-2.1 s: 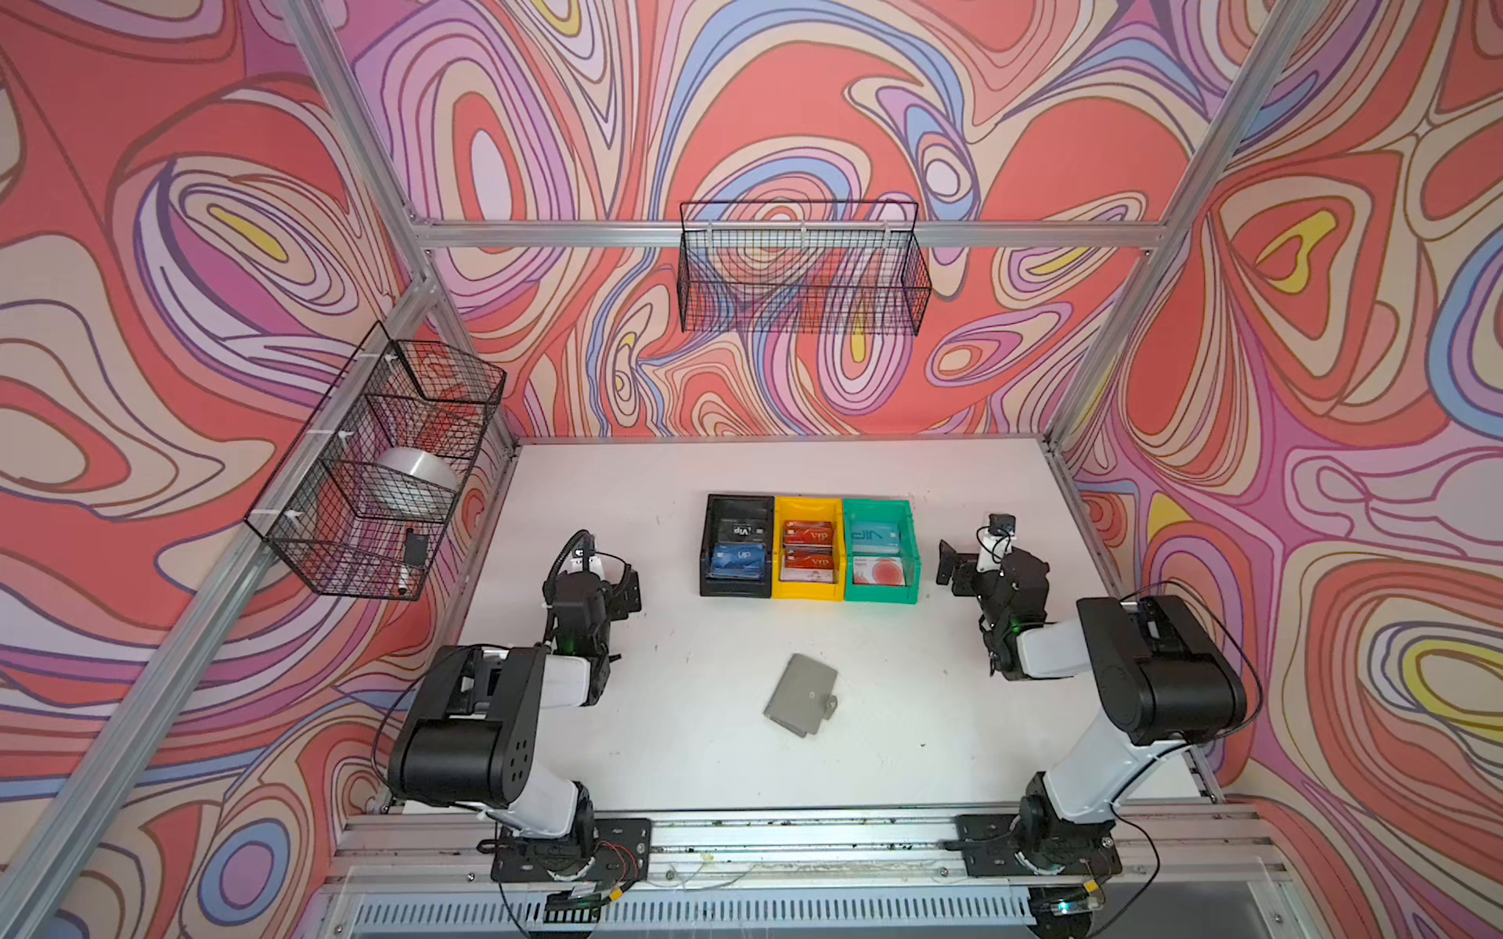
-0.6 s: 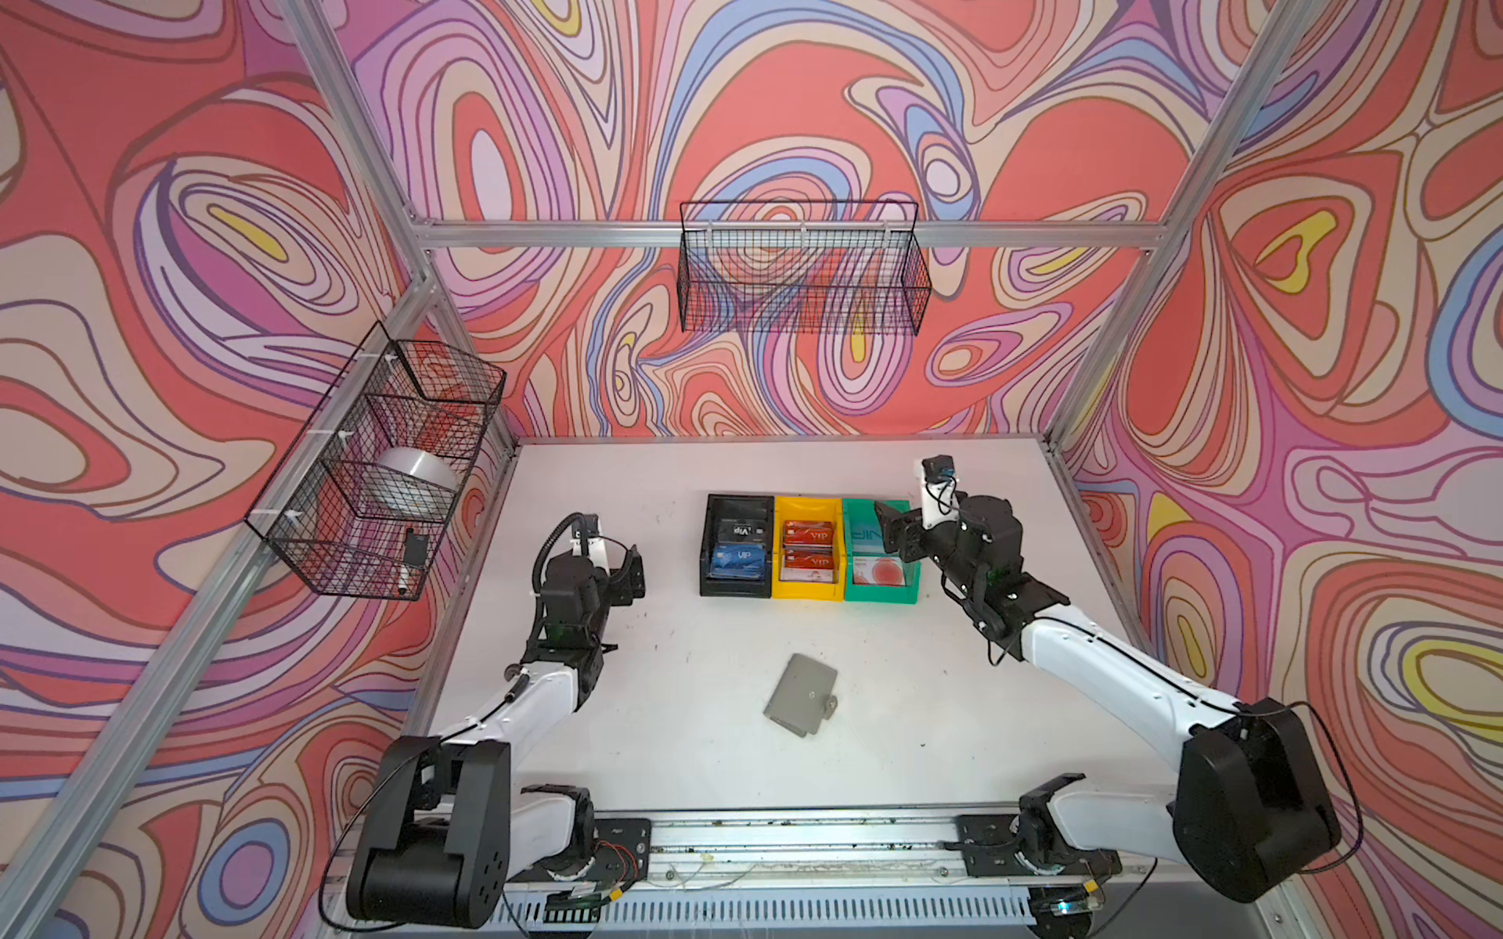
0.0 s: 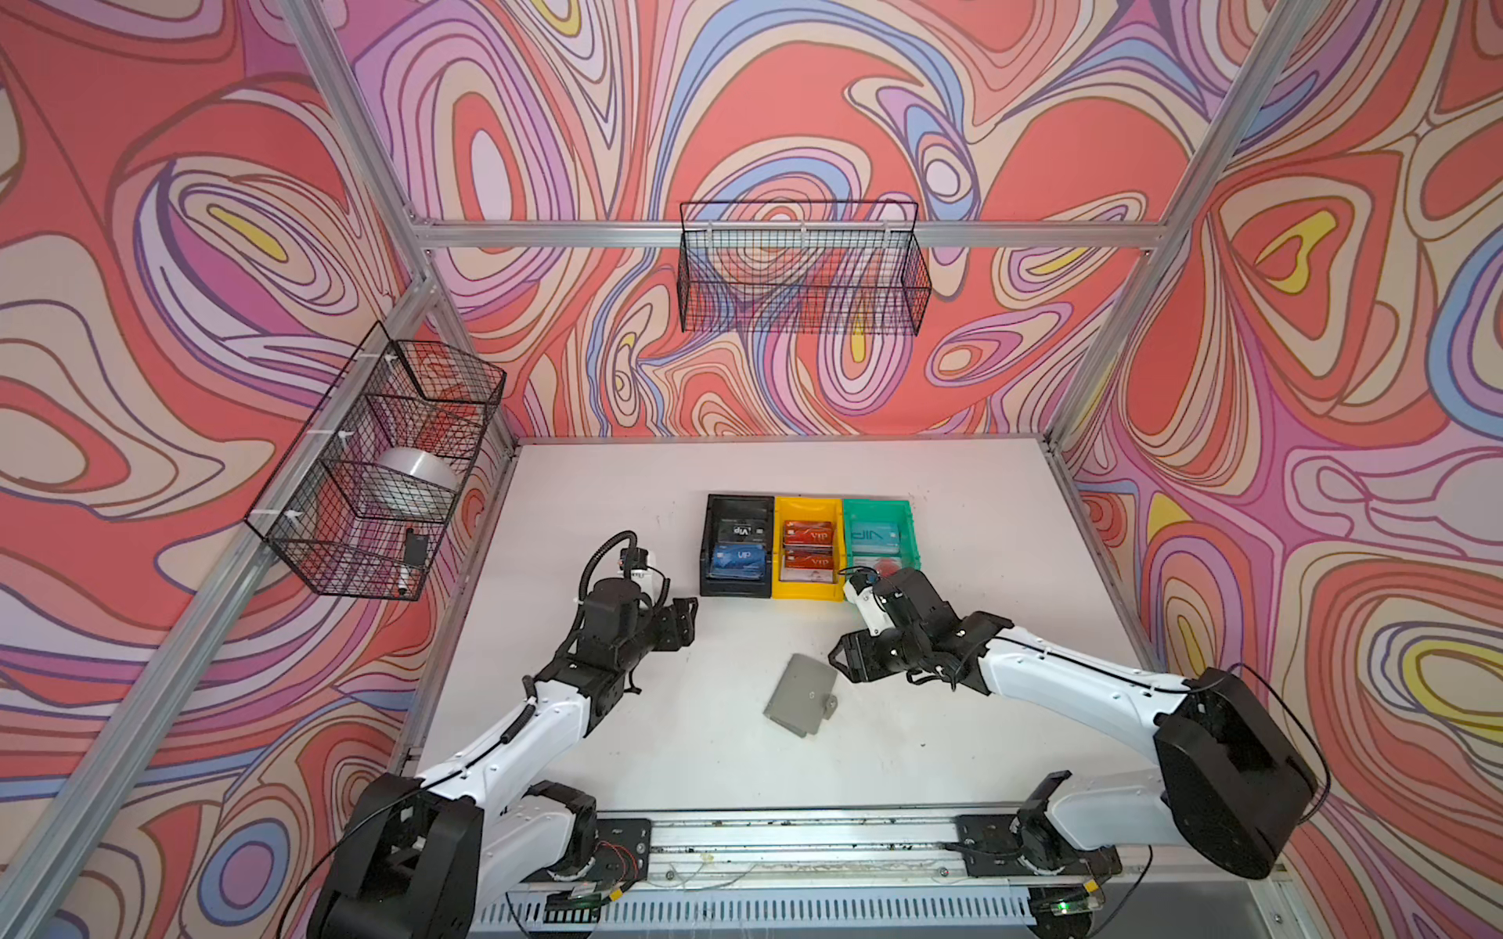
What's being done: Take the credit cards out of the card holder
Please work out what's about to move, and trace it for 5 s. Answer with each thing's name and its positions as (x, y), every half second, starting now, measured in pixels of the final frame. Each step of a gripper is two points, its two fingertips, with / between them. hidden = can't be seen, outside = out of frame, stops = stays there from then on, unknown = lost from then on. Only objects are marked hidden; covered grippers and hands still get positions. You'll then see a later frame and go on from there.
grey card holder: (801, 695) (801, 695) (801, 695) (789, 697) (771, 695) (755, 670) (745, 652) (741, 648) (725, 646) (713, 647) (707, 650)
left gripper: (695, 601)/(690, 617) (704, 610)/(701, 626) (707, 615)/(705, 629) (707, 620)/(705, 631) (705, 622)/(705, 634) (705, 622)/(703, 634) (696, 615)/(695, 628) (680, 604)/(680, 618) stops
right gripper: (831, 664)/(836, 650) (820, 685)/(824, 673) (808, 697)/(810, 688) (803, 700)/(805, 693) (790, 692)/(792, 687) (771, 666)/(773, 660) (746, 643)/(749, 636) (718, 629)/(720, 624) (681, 639)/(684, 632) (678, 656)/(679, 649) (686, 669)/(686, 661)

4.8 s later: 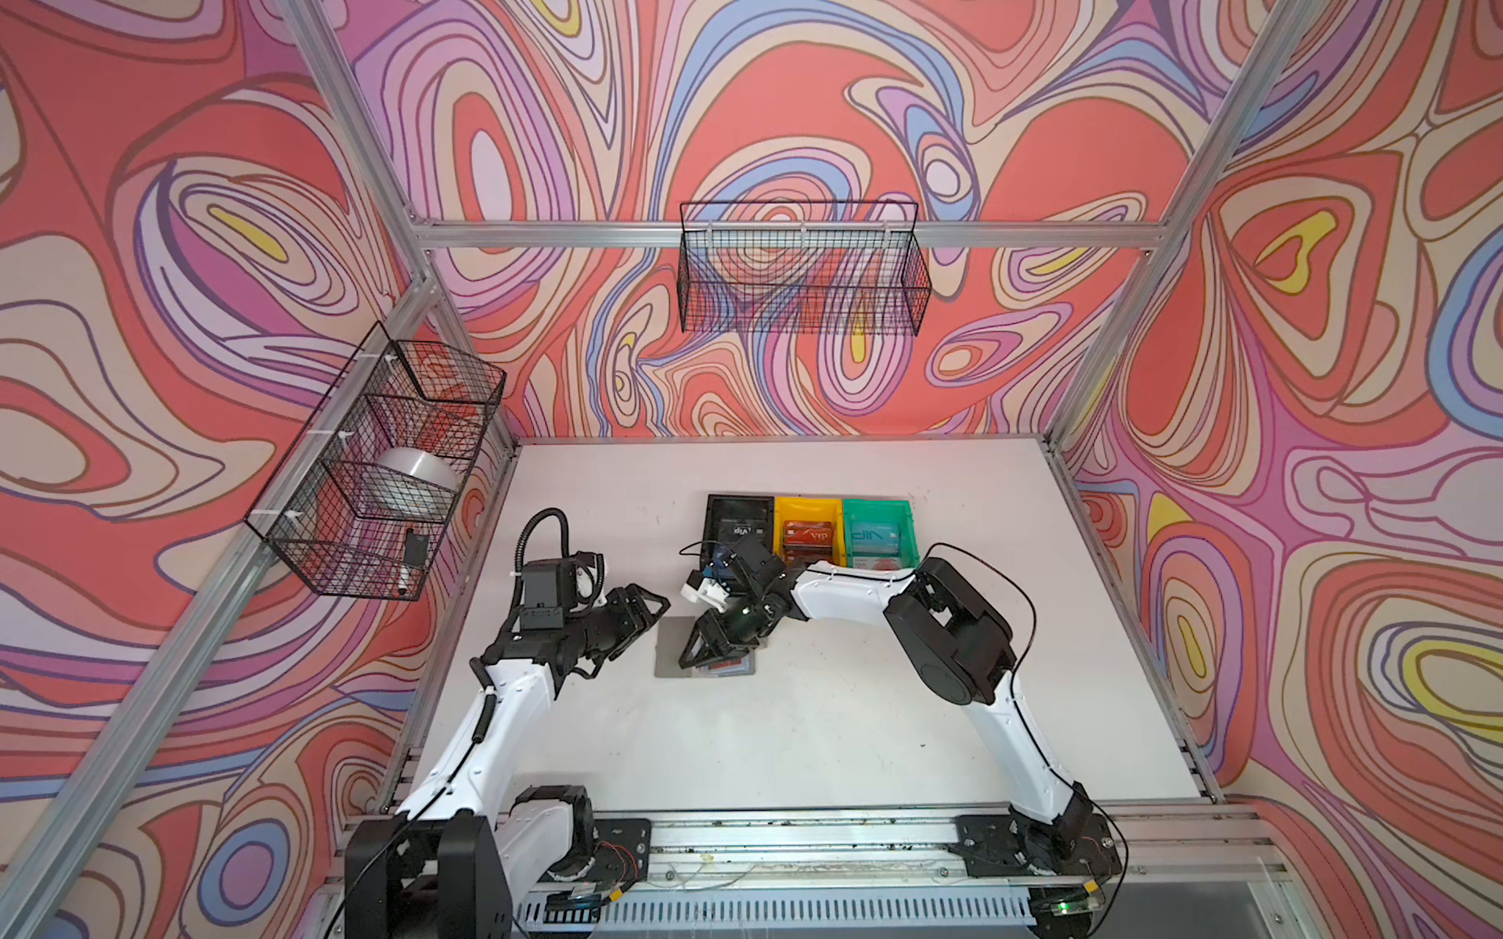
left gripper: (669, 599)/(667, 610) (679, 604)/(676, 613) (690, 611)/(688, 621) (691, 626)/(690, 635) (690, 636)/(690, 643) stops
right gripper: (681, 667)/(681, 660) (692, 666)/(692, 658) (703, 657)/(700, 650) (728, 627)/(724, 620) (740, 624)/(735, 620) (742, 636)/(737, 631) stops

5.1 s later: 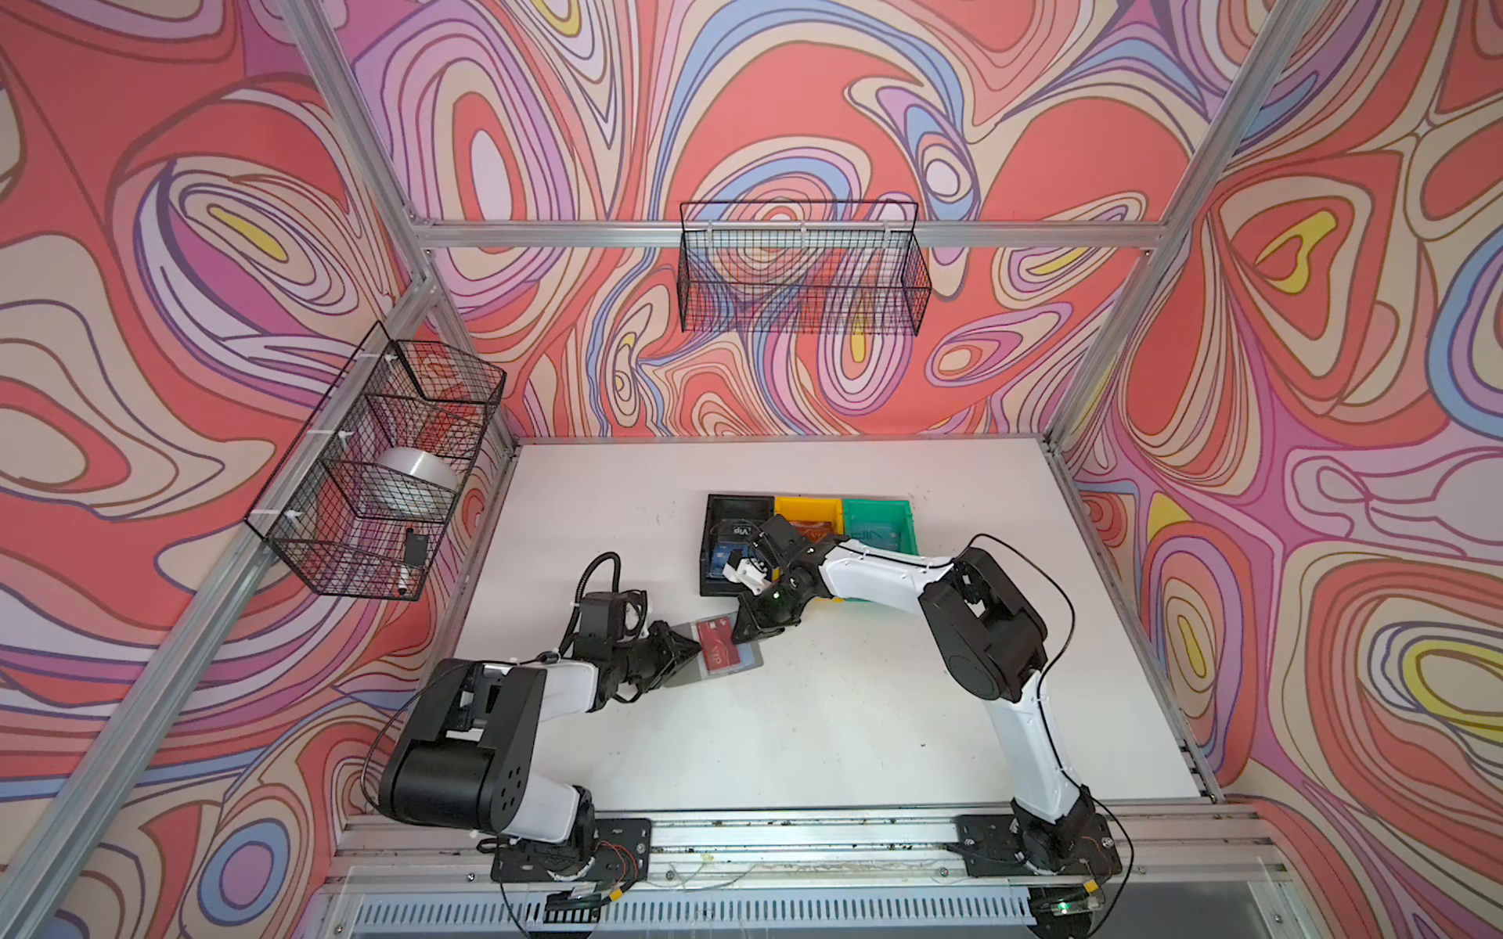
red credit card: (719, 643) (719, 643) (719, 643) (715, 643) (710, 643) (694, 643) (681, 629) (693, 614) (703, 606) (717, 608) (720, 608)
left gripper: (700, 643)/(698, 650) (702, 643)/(700, 650) (705, 641)/(705, 648) (701, 643)/(701, 648) (696, 643)/(696, 648) (680, 640)/(680, 647) (669, 627)/(669, 631) (681, 613)/(681, 618) (691, 606)/(691, 611) (703, 608)/(702, 613) (704, 608)/(702, 617)
right gripper: (735, 643)/(730, 639) (735, 643)/(730, 639) (735, 643)/(730, 639) (735, 643)/(730, 639) (735, 643)/(730, 639) (733, 646)/(728, 640) (725, 652)/(720, 643) (719, 635)/(718, 621) (717, 619)/(713, 602) (719, 605)/(712, 590) (721, 604)/(716, 595)

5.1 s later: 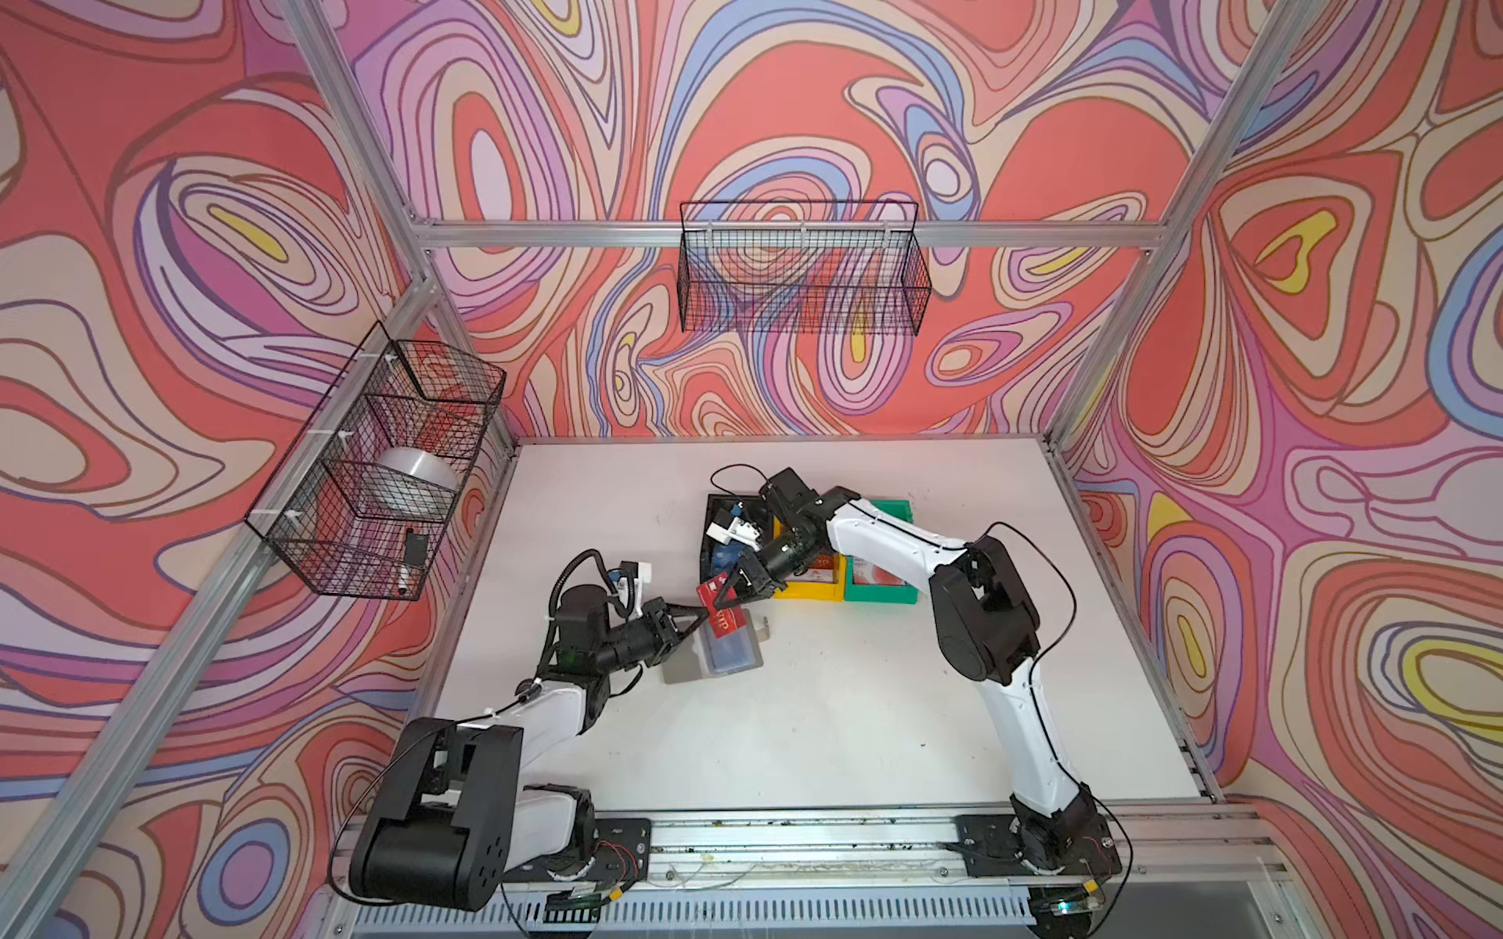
red credit card: (721, 608) (754, 588) (789, 570) (810, 559) (808, 563) (808, 563) (808, 563) (808, 563) hidden hidden hidden
left gripper: (705, 608)/(702, 617) (701, 617)/(701, 626) (699, 624)/(699, 634) (698, 629)/(698, 638) (698, 629)/(698, 637) (696, 628)/(696, 636) (692, 629)/(692, 638) (688, 634)/(688, 641) (688, 642)/(688, 649) stops
right gripper: (721, 603)/(716, 596) (755, 585)/(750, 579) (793, 567)/(786, 563) (815, 560)/(808, 557) (813, 565)/(806, 562) (814, 566)/(804, 563) (814, 560)/(801, 557) (813, 552)/(798, 547) (772, 605)/(762, 600) (742, 646)/(735, 641) (749, 636)/(742, 631)

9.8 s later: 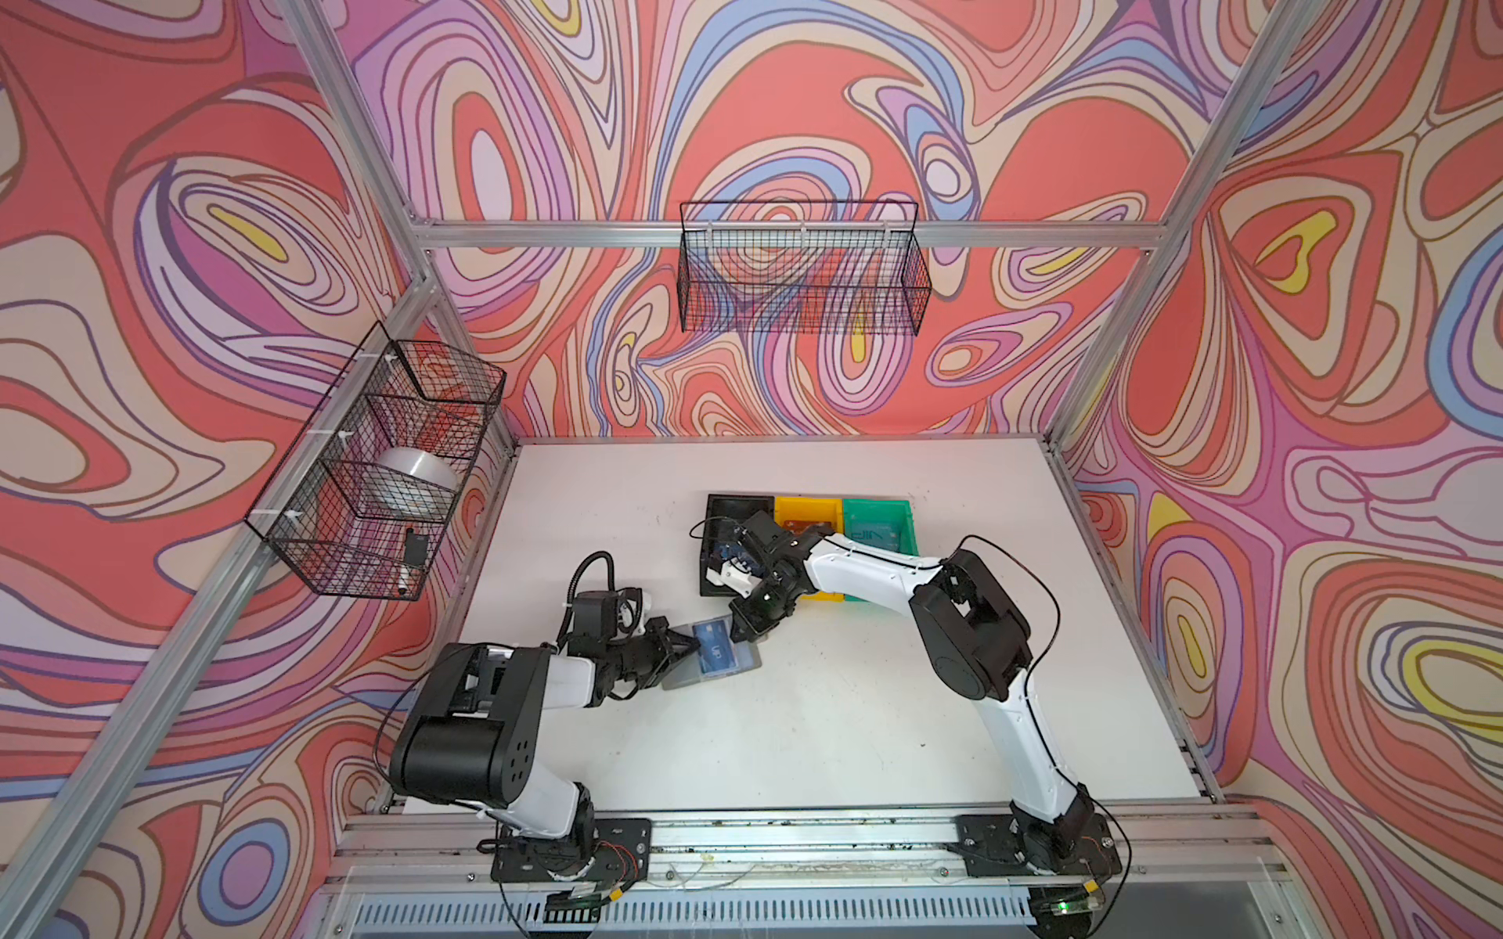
blue credit card: (714, 646) (709, 646) (707, 647) (707, 648) (705, 648) (690, 653) (673, 642) (673, 634) (693, 614) stops
left gripper: (700, 641)/(700, 646) (695, 641)/(695, 646) (692, 643)/(692, 647) (690, 643)/(690, 648) (690, 643)/(690, 648) (676, 648)/(676, 653) (659, 635)/(659, 640) (659, 628)/(659, 632) (679, 609)/(679, 614) stops
right gripper: (737, 639)/(733, 634) (737, 641)/(730, 636) (736, 641)/(730, 636) (735, 641)/(728, 636) (735, 641)/(728, 636) (735, 643)/(728, 639) (739, 625)/(734, 620) (735, 610)/(729, 602) (725, 606)/(720, 593) (718, 613)/(713, 597) (714, 613)/(712, 601)

